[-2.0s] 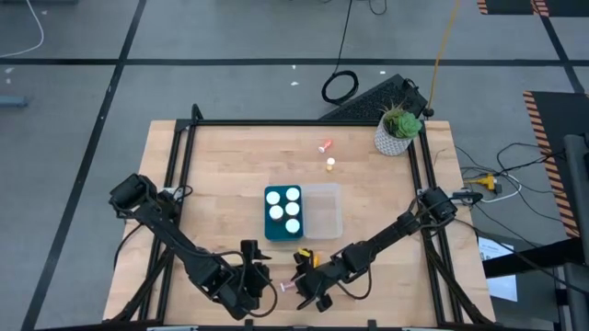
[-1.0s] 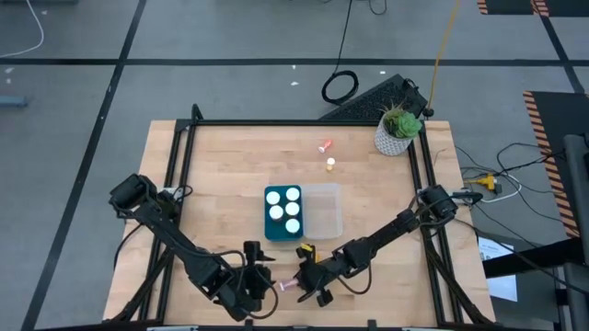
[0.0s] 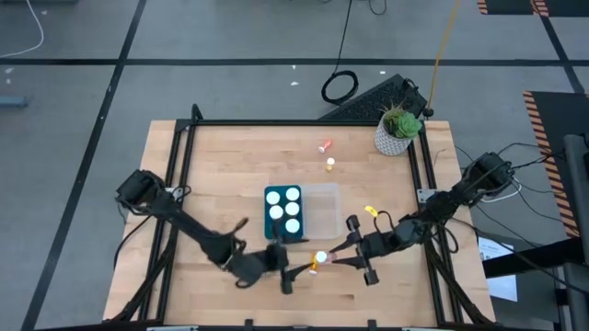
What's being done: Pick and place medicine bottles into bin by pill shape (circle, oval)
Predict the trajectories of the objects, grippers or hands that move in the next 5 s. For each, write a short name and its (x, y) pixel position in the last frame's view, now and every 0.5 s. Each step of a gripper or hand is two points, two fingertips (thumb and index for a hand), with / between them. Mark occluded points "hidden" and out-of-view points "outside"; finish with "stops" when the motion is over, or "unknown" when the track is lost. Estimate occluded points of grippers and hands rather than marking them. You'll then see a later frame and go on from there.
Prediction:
pink bottle with white cap: (325, 257) (326, 245) (325, 239) (325, 237) (325, 236) (325, 235) stops
robot's left gripper: (310, 241)/(314, 263) (323, 234)/(325, 253) (328, 226)/(329, 248) (330, 231)/(329, 244) (330, 232)/(330, 241) (331, 231)/(330, 240) (328, 235)/(328, 244) (321, 238)/(321, 246) (318, 233)/(318, 240) stops
robot's right gripper: (332, 261)/(330, 254) (331, 250)/(330, 242) (330, 244)/(329, 236) (329, 241)/(329, 233) (329, 241)/(329, 233) (328, 240)/(328, 229) (328, 239)/(332, 218) (329, 246)/(333, 225) (317, 247)/(319, 225) (314, 244)/(315, 226) (315, 242)/(315, 233)

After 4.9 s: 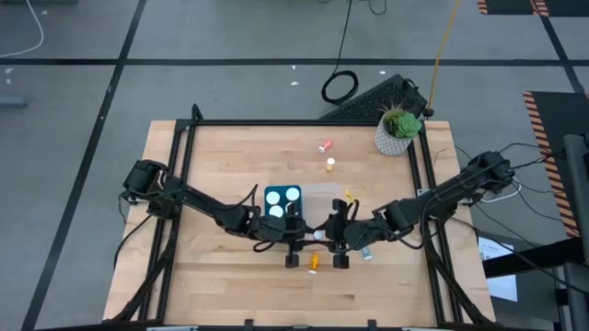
pink bottle with white cap: (320, 234) (319, 230) (318, 224) (315, 213) (313, 202) (311, 198) stops
robot's left gripper: (319, 233)/(319, 240) (318, 233)/(318, 242) (295, 209)/(298, 227) (290, 185)/(293, 202) (289, 175)/(293, 192) stops
robot's right gripper: (315, 242)/(315, 232) (315, 242)/(315, 233) (311, 222)/(312, 214) (309, 191)/(311, 184) (310, 195)/(311, 188) (307, 199)/(309, 192) (309, 198)/(311, 186) (325, 168)/(328, 156) (336, 154)/(338, 142) (332, 141)/(331, 130) (330, 147)/(326, 137)

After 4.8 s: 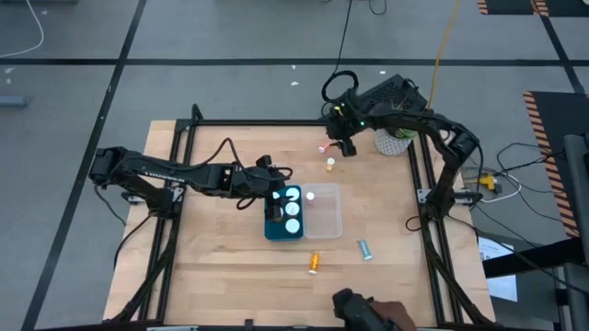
red bottle with white cap: (325, 146) (324, 147) (324, 148) (331, 135) (332, 154) (338, 179) (338, 191) (334, 197) stops
human hand: (375, 317)/(370, 303) (373, 317)/(366, 303) (370, 317)/(363, 303) (387, 328)/(385, 322) outside outside outside outside outside outside outside
robot's left gripper: (289, 178)/(292, 196) (289, 178)/(292, 196) (289, 178)/(292, 196) (289, 178)/(292, 195) (295, 176)/(299, 194) (320, 187)/(323, 205) (335, 190)/(337, 207) (336, 195)/(338, 213) (336, 198)/(337, 210) (336, 199)/(337, 213) (335, 199)/(336, 215)
robot's right gripper: (329, 144)/(327, 133) (327, 149)/(324, 139) (328, 150)/(327, 144) (333, 138)/(333, 133) (334, 159)/(335, 154) (339, 188)/(338, 181) (338, 197)/(337, 190) (332, 203)/(331, 196) stops

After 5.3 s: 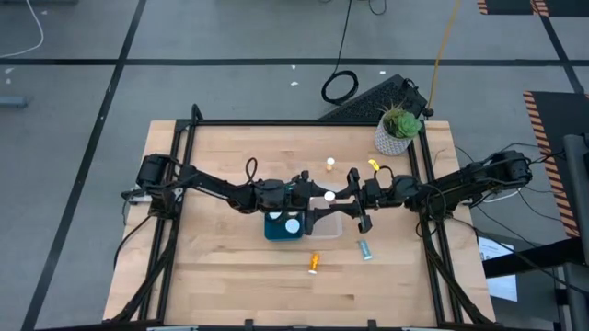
robot's left gripper: (335, 195)/(337, 210) (335, 197)/(336, 208) (335, 200)/(336, 207) (335, 200)/(336, 208) (334, 203)/(334, 210) (330, 205)/(331, 212) (328, 207)/(329, 214) stops
robot's right gripper: (329, 204)/(328, 197) (329, 204)/(327, 198) (328, 205)/(327, 198) (328, 205)/(327, 195) (335, 210)/(332, 190) (343, 204)/(345, 183) (333, 208)/(336, 186) (338, 212)/(339, 194) (329, 214)/(329, 197) (325, 211)/(325, 195) (326, 210)/(326, 201)

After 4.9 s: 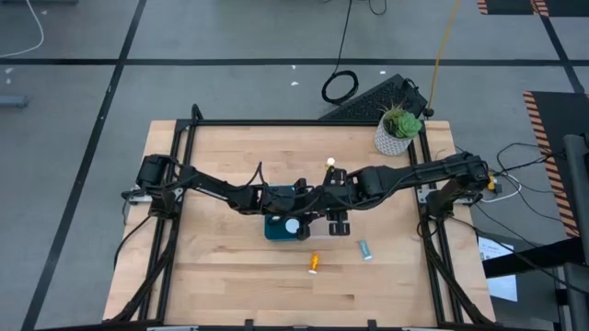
robot's left gripper: (326, 208)/(326, 215) (325, 206)/(326, 214) (316, 200)/(317, 218) (281, 181)/(285, 199) (260, 165)/(267, 182) (264, 165)/(271, 182) (265, 165)/(272, 182) (265, 166)/(272, 182) (269, 169)/(274, 186) (272, 167)/(277, 185) (273, 166)/(279, 184)
robot's right gripper: (326, 210)/(326, 200) (324, 209)/(324, 201) (327, 209)/(327, 202) (324, 211)/(324, 203) (322, 203)/(323, 196) (323, 203)/(324, 196) (324, 203)/(324, 196) (323, 205)/(324, 192) (346, 221)/(349, 207) (359, 242)/(364, 228) (366, 258)/(371, 246)

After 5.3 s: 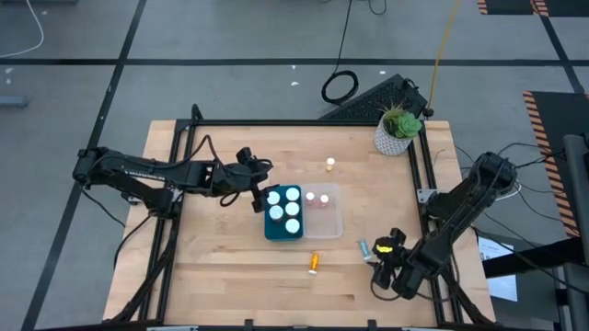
light blue bottle with white cap: (365, 249) (365, 249) (365, 249) (371, 238) (373, 237) (373, 237) (377, 236) (379, 236) (379, 235) (385, 233) (400, 226)
robot's left gripper: (273, 167)/(279, 184) (274, 166)/(281, 183) (274, 166)/(281, 183) (274, 166)/(281, 183) (274, 166)/(280, 184) (274, 166)/(281, 184) (275, 169)/(281, 186) (275, 169)/(281, 186) (275, 168)/(281, 186) (278, 169)/(283, 187) (287, 175)/(291, 194)
robot's right gripper: (367, 262)/(372, 249) (364, 261)/(370, 250) (364, 258)/(370, 248) (371, 248)/(374, 242) (370, 252)/(378, 240) (359, 249)/(366, 237) (368, 258)/(373, 245) (378, 245)/(388, 237) (379, 245)/(391, 238) (380, 243)/(384, 239) (381, 244)/(384, 242)

